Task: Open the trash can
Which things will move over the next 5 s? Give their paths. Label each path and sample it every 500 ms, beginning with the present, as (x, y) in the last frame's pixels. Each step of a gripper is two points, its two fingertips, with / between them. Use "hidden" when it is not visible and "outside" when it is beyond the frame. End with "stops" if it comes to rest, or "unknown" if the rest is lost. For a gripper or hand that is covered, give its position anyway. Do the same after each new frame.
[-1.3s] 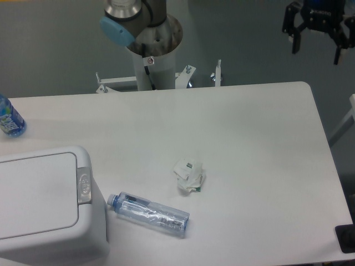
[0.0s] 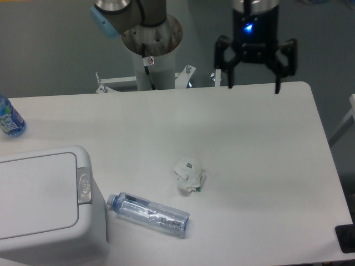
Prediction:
gripper: (276, 91)/(233, 87) (222, 133)/(176, 133) (168, 170)/(119, 171) (144, 179)/(97, 181) (146, 186)/(100, 189) (141, 187)/(97, 191) (138, 188)/(94, 191) (136, 190)/(92, 193) (135, 190)/(92, 193) (135, 188)/(91, 191) (157, 183)/(114, 187)

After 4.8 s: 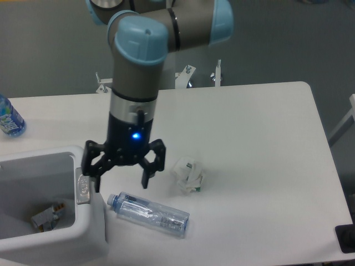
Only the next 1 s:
gripper: (138, 187)/(94, 190) (187, 171)/(144, 175) (250, 142)/(208, 142)

